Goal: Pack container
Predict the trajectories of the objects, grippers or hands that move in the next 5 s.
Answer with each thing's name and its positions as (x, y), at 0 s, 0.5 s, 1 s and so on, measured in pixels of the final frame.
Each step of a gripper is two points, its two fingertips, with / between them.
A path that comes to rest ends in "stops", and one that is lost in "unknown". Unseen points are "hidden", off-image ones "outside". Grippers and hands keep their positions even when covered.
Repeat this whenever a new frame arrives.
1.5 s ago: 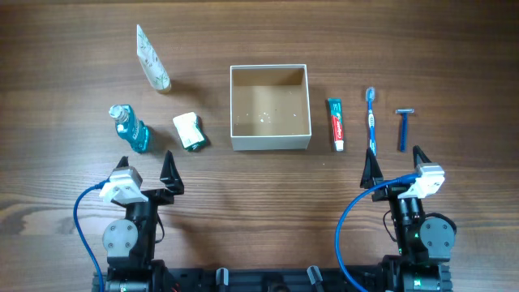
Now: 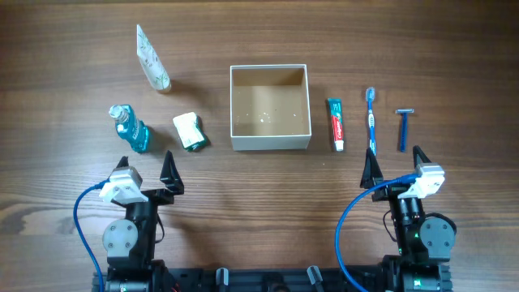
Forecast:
robot's left gripper: (127, 158)/(168, 152) (128, 157)/(168, 152) (126, 143)/(171, 146) (126, 131)/(177, 142) (100, 85)/(154, 86) (50, 105)/(98, 85) (81, 106)/(124, 95) (107, 104)/(145, 100) (102, 112)/(141, 105) (109, 119)/(148, 112) (107, 122)/(146, 117)

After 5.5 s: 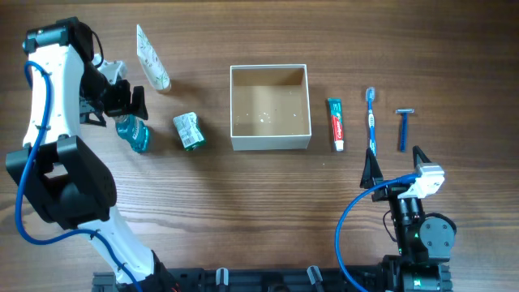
blue mouthwash bottle: (131, 129) (131, 129) (131, 130) (133, 131) (137, 134) (144, 139) (146, 122) (176, 75) (233, 49) (243, 63) (244, 73)
robot's left gripper: (108, 124)/(147, 118) (109, 119)/(148, 115) (116, 118)/(144, 114) (124, 122)/(139, 120) (132, 124)/(138, 123) (135, 129)/(142, 128) (130, 116)/(138, 115) (161, 64)/(170, 64) (229, 45)/(238, 46) (232, 60)/(241, 60) (239, 69)/(248, 69)

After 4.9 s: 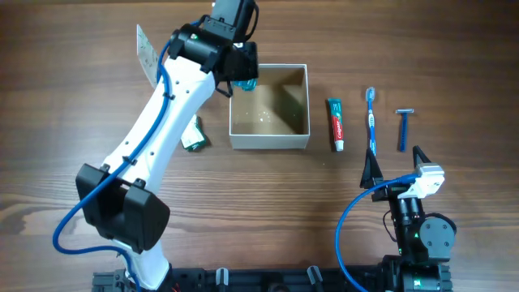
blue mouthwash bottle: (243, 71) (246, 84) stops
robot's left gripper: (236, 66)/(245, 66) (242, 80)/(250, 79) (238, 80)/(246, 79) (235, 76)/(252, 74) (237, 68)/(256, 66) (206, 33)/(232, 30) (113, 36)/(140, 28) (119, 49)/(142, 45) (127, 47)/(148, 43) (122, 47)/(144, 44) (98, 47)/(120, 42)

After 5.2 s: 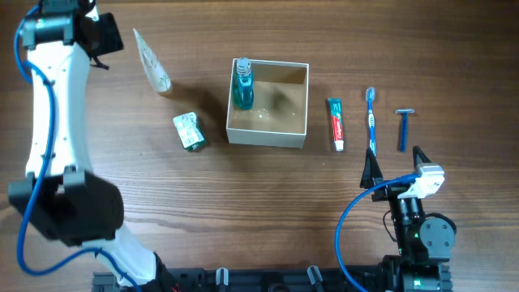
white leaf-patterned tube: (152, 66) (152, 66) (152, 66) (152, 66) (152, 66) (152, 66) (151, 65) (152, 51) (188, 12) (247, 27) (264, 54)
robot's left gripper: (90, 42)/(113, 37) (138, 36)/(158, 33) (134, 43)/(154, 36) (129, 50)/(148, 42) (137, 59)/(154, 52) (140, 63)/(154, 57) (148, 62)/(149, 61) (135, 44)/(136, 44) (165, 1)/outside (244, 21)/(246, 21) (256, 50)/(258, 51)

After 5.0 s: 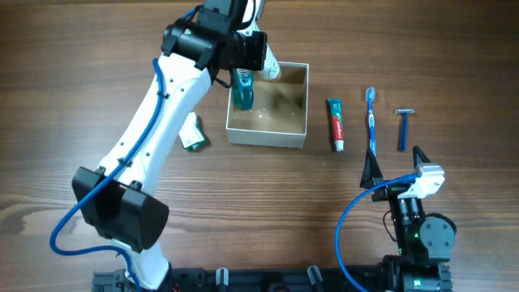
white leaf-patterned tube: (264, 54) (264, 59) (264, 64) (264, 68) stops
robot's left gripper: (256, 50)/(258, 50) (267, 63)/(269, 63) (261, 62)/(263, 62) (262, 65)/(264, 66) (263, 67)/(265, 67) (262, 63)/(268, 65) (261, 62)/(271, 64) (264, 42)/(275, 45) outside (166, 79)/(183, 76) (175, 109)/(198, 101)

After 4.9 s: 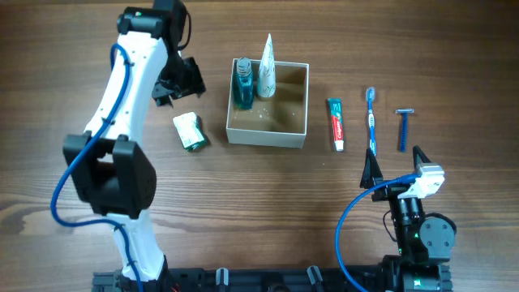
green and white soap packet: (190, 131) (190, 131) (190, 131) (190, 131) (190, 131) (190, 131) (190, 131) (191, 131) (192, 121) (192, 107) (201, 88)
robot's left gripper: (173, 104)/(197, 97) (166, 124)/(188, 115) (173, 123)/(197, 113) (176, 124)/(200, 115) (177, 133)/(201, 124) (178, 140)/(201, 131) (180, 136)/(202, 128) (185, 136)/(197, 131) (188, 132)/(198, 128) (183, 106)/(193, 101) (192, 87)/(202, 83)

